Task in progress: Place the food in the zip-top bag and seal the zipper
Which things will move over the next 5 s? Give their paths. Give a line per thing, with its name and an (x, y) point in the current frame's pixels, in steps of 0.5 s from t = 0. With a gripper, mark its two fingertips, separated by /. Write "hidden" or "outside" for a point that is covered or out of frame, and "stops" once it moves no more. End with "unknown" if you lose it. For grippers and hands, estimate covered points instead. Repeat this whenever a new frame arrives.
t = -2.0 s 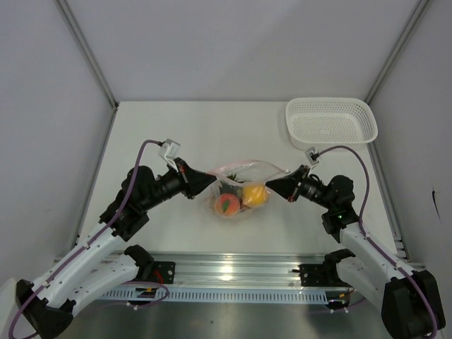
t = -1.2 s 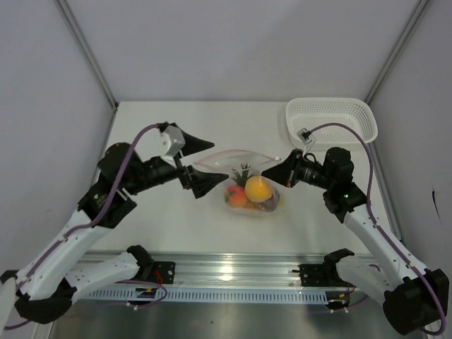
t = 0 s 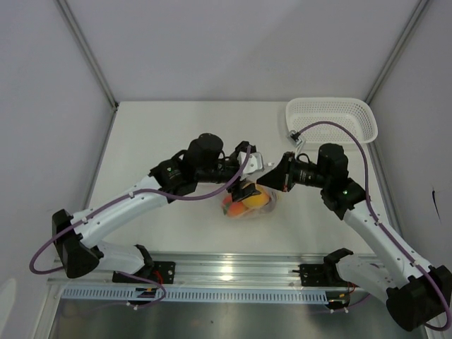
clear zip-top bag: (242, 188) (235, 193) (228, 199) (226, 199) stops
red toy peach: (234, 206) (229, 210) (223, 214) (220, 214) stops
yellow-orange round toy fruit: (255, 196) (251, 200) (247, 204) (245, 205) (245, 202) (242, 205) (243, 205) (245, 206) (245, 206) (244, 207) (242, 208)
toy pineapple: (244, 201) (239, 204) (233, 208) stops
dark purple toy fruit: (266, 201) (259, 205) (252, 209) (250, 208) (250, 207) (249, 211) (251, 212) (252, 214) (252, 214) (251, 215) (251, 218)
robot's left gripper: (257, 166)/(261, 192) (250, 178)/(251, 180) (248, 184)/(248, 184) (248, 182)/(248, 182) (246, 172)/(248, 186) (252, 156)/(256, 179) (259, 163)/(262, 177) (261, 170)/(261, 173) (260, 179)/(260, 179) stops
robot's right gripper: (257, 180)/(257, 180) (257, 182)/(260, 179) (254, 185)/(255, 181) (251, 188)/(251, 186) (251, 185)/(251, 185) (248, 188)/(248, 188) stops

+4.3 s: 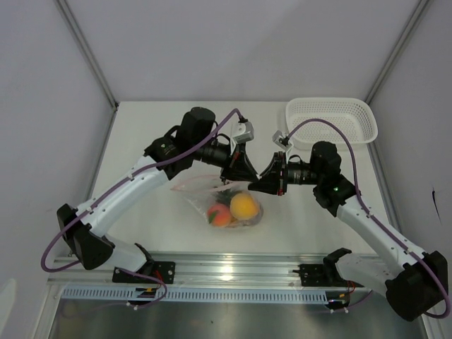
clear zip-top bag: (224, 199) (224, 199) (225, 199) (225, 201) (229, 207) (226, 205) (225, 205) (226, 206) (231, 207) (237, 206) (235, 207)
red toy peach: (219, 215) (217, 214) (216, 213) (219, 215) (228, 222) (221, 218) (221, 220) (224, 221) (228, 221) (234, 219) (233, 222)
yellow-orange round toy fruit: (244, 206) (243, 208) (242, 209) (245, 208) (249, 204) (247, 208) (246, 207) (248, 207) (251, 207) (256, 204) (255, 206)
toy pineapple: (230, 208) (230, 208) (230, 208) (230, 208) (234, 210) (231, 212) (230, 211) (233, 212) (237, 213) stops
dark purple toy fruit: (251, 214) (251, 217) (251, 219) (252, 216) (254, 208) (253, 215) (252, 215) (255, 215) (260, 216) (266, 215) (264, 215)
robot's left gripper: (259, 180)/(259, 180) (260, 178)/(260, 178) (259, 177)/(259, 177) (258, 176)/(258, 176) (254, 178)/(254, 178) (254, 181)/(254, 181) (254, 180)/(254, 180) (251, 177)/(251, 177) (250, 177)/(250, 177) (246, 183)/(246, 183) (240, 188)/(240, 188)
robot's right gripper: (248, 186)/(248, 186) (247, 191)/(247, 188) (247, 190)/(247, 190) (249, 186)/(249, 186) (253, 184)/(253, 184) (245, 192)/(244, 184) (242, 191)/(242, 191) (244, 187)/(244, 187) (246, 180)/(246, 180) (257, 174)/(257, 174) (248, 182)/(251, 175)

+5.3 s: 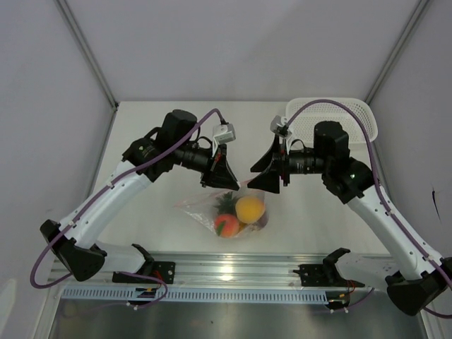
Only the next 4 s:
clear zip-top bag: (229, 209) (226, 213) (228, 213) (233, 207) (242, 197) (244, 188) (243, 175) (242, 162) (241, 153)
red toy peach: (227, 225) (222, 229) (223, 225) (227, 219) (232, 210) (234, 201) (234, 180) (234, 160) (234, 145)
yellow-orange round toy fruit: (250, 210) (247, 214) (250, 214) (254, 209) (259, 200) (260, 191) (255, 174) (251, 157) (248, 146)
toy pineapple: (234, 215) (230, 219) (234, 217) (237, 211) (242, 201) (242, 195) (240, 186) (239, 177) (237, 170)
dark purple toy fruit: (257, 218) (253, 225) (255, 226) (256, 221) (259, 212) (260, 204) (259, 188) (259, 171) (258, 160)
robot's left gripper: (239, 187)/(239, 187) (239, 188)/(239, 188) (238, 188)/(239, 188) (229, 184)/(229, 184) (210, 173)/(210, 173) (193, 163)/(211, 179) (169, 158)/(192, 171) (177, 172)/(197, 186) (194, 180)/(211, 190)
robot's right gripper: (247, 184)/(250, 170) (241, 196)/(242, 191) (238, 193)/(238, 193) (262, 179)/(262, 179) (280, 169)/(280, 169) (260, 164)/(260, 164) (248, 123)/(248, 123) (241, 129)/(259, 128) (273, 168)/(297, 167)

